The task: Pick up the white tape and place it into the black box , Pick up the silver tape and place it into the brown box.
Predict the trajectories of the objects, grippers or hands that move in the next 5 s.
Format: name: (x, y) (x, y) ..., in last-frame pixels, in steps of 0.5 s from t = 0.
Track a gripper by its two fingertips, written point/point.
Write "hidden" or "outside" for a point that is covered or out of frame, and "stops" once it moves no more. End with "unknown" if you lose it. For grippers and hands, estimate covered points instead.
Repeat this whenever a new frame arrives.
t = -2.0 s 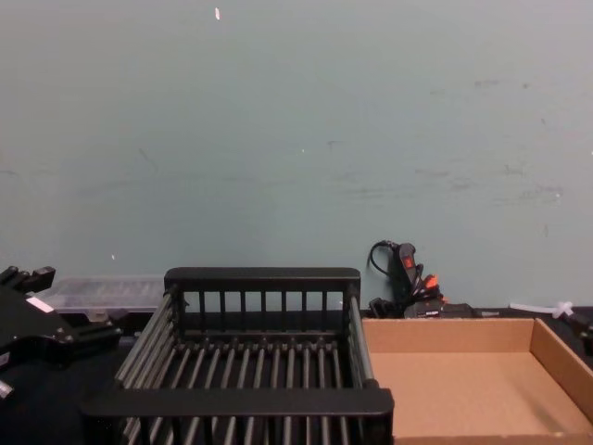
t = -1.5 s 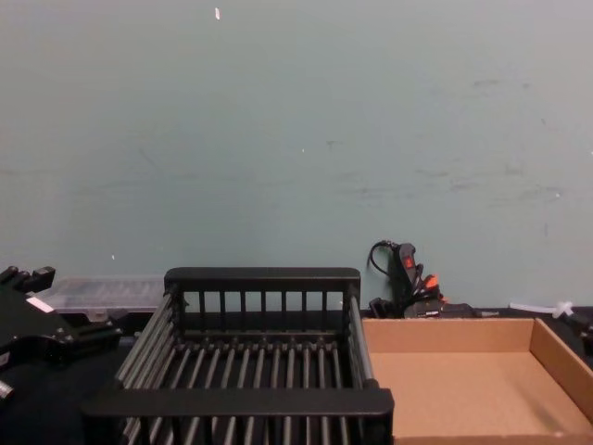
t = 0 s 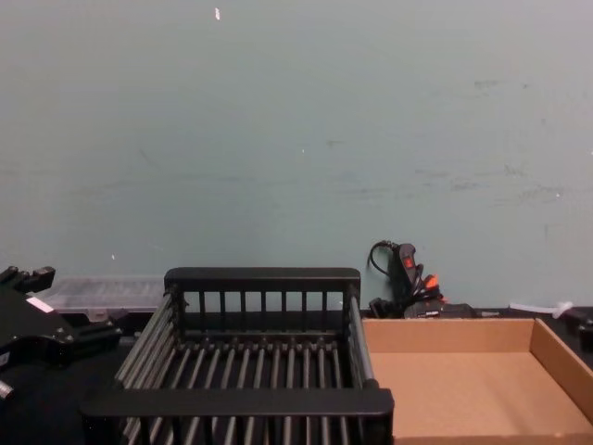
right gripper: (567, 315)/(591, 281) (557, 365)/(591, 330) (548, 414)/(591, 379) outside outside outside outside outside outside outside outside

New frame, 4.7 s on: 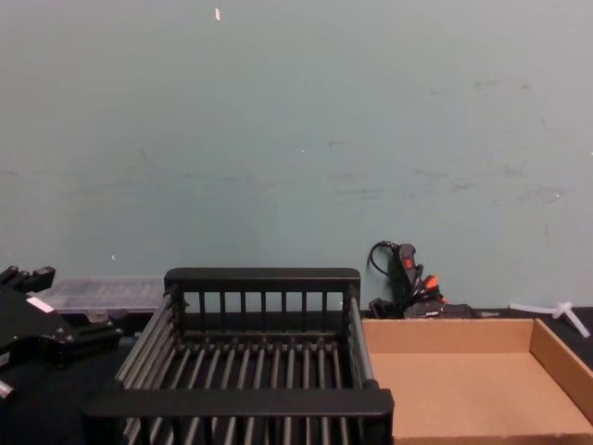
silver tape roll: hidden hidden (534, 367) (517, 301) (489, 309) (484, 336) (484, 347) (486, 360) (487, 367) stops
right gripper: outside outside (543, 338)/(561, 327) (528, 278)/(546, 267) (498, 288)/(515, 278) (490, 316)/(507, 305) (483, 322)/(513, 305) (472, 328)/(524, 298) (467, 328)/(533, 291) (474, 323)/(542, 287) (480, 331)/(549, 295)

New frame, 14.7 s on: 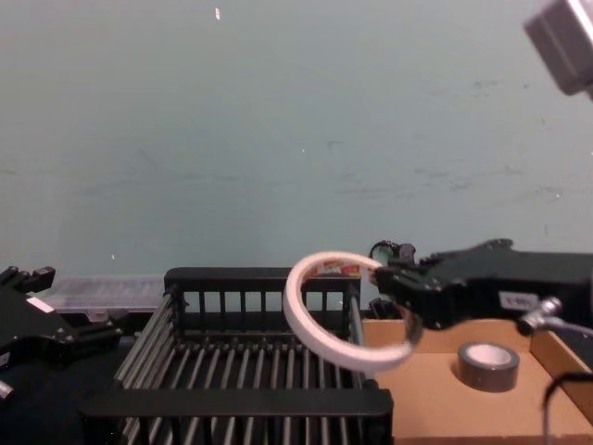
white tape roll: (352, 311) (317, 284) (294, 308) (293, 346) (295, 370) stops
right gripper: (379, 275)/(393, 264) (343, 254)/(357, 245) (318, 279)/(330, 270) (310, 287)/(328, 276) (298, 293)/(337, 270) (295, 287)/(355, 253) (377, 288)/(444, 251) (478, 292)/(550, 253) (512, 343)/(584, 303) stops

